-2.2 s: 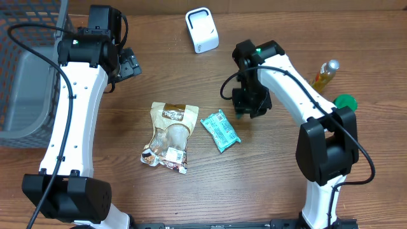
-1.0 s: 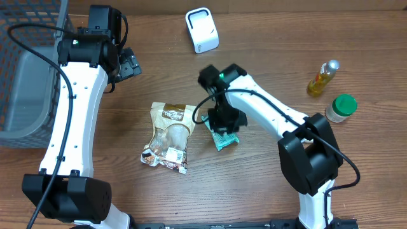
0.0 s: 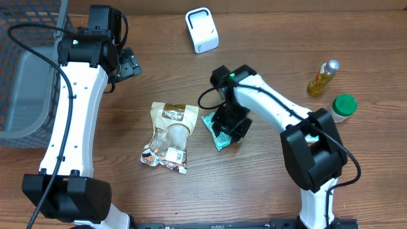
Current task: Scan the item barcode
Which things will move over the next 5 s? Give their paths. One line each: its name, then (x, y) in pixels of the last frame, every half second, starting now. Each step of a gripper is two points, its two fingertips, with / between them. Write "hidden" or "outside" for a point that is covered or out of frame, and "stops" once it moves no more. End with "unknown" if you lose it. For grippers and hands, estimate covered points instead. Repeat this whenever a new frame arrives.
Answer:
teal wipes packet: (221, 130) (221, 130) (221, 130) (221, 120) (221, 113) (217, 116) (214, 118) (210, 118) (210, 117) (219, 116) (224, 117)
robot's right gripper: (220, 138)/(231, 144) (220, 137)/(231, 145) (223, 135)/(230, 142) (229, 113)/(240, 117) (234, 108)/(243, 112) (223, 111)/(229, 114) (220, 108)/(231, 110) (217, 120)/(225, 120) (222, 111)/(222, 111) (231, 115)/(231, 115) (236, 118)/(236, 118)

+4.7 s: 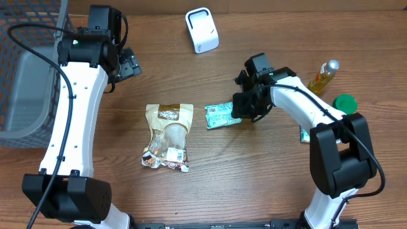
teal wipes packet: (223, 115) (224, 118) (224, 120) (223, 121) (223, 121) (223, 121) (219, 118) (217, 116) (216, 113) (218, 66) (209, 18)
robot's right gripper: (235, 115)/(235, 115) (236, 118)/(236, 118) (236, 118)/(237, 118) (235, 118)/(238, 118) (231, 114)/(247, 113) (233, 116)/(248, 118) (228, 119)/(231, 120) (228, 107)/(228, 107) (226, 109)/(226, 109) (226, 84)/(226, 84) (226, 12)/(226, 12)

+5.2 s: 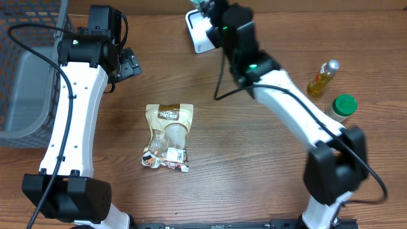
teal wipes packet: (202, 1) (204, 16) (205, 23) (206, 25) (207, 27) (228, 62) (250, 97) (264, 119) stops
robot's right gripper: (216, 8)/(216, 8) (208, 15)/(208, 15) (207, 23)/(207, 23) (208, 29)/(208, 29) (208, 31)/(208, 31) (215, 27)/(215, 27) (263, 99)/(263, 99) (267, 103)/(294, 110) (249, 101)/(278, 110) stops

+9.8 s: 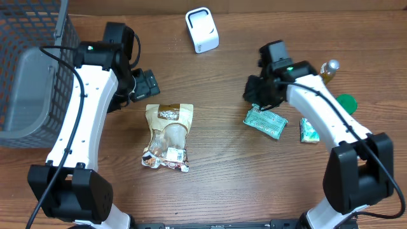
teal wipes packet: (265, 122) (271, 124) (291, 130) (296, 130) stops
beige and brown snack pouch: (168, 137) (168, 137) (168, 137) (168, 137) (177, 137) (189, 140) stops
small teal tissue pack: (310, 130) (310, 130) (319, 132) (323, 132) hidden hidden (323, 132) stops
robot's left gripper: (121, 107)/(153, 94) (129, 106)/(151, 98) (133, 110)/(154, 103) (148, 130)/(148, 130) (160, 137)/(161, 137) (175, 131)/(175, 131) (162, 125)/(162, 125) (162, 123)/(162, 123) (162, 127)/(162, 127) (157, 141)/(157, 141) (163, 154)/(163, 154)
robot's right gripper: (247, 99)/(248, 99) (250, 115)/(250, 115) (287, 118)/(288, 118) (245, 111)/(261, 115) (226, 118)/(246, 120) (219, 121)/(237, 123) (211, 138)/(211, 138) (201, 157)/(204, 158) (206, 148)/(206, 148) (204, 123)/(209, 123) (215, 116)/(218, 116)

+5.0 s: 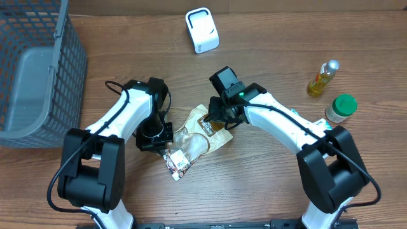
beige and brown snack pouch: (191, 141) (199, 141) (198, 144) (198, 144) (197, 145) (196, 145) (195, 146) (194, 147) (194, 147) stops
robot's left gripper: (163, 154)/(163, 154) (168, 149)/(168, 149) (165, 133)/(165, 133) (166, 139)/(166, 139) (168, 146)/(169, 146) (167, 145)/(168, 145) (166, 138)/(166, 138) (162, 141)/(162, 141) stops
robot's right gripper: (215, 116)/(218, 116) (219, 137)/(222, 138) (207, 147)/(221, 148) (203, 120)/(230, 123) (205, 126)/(228, 129) (202, 128)/(223, 131) (199, 127)/(220, 132) (199, 127)/(220, 132) (202, 128)/(224, 133) (203, 126)/(227, 132) (187, 127)/(204, 133)

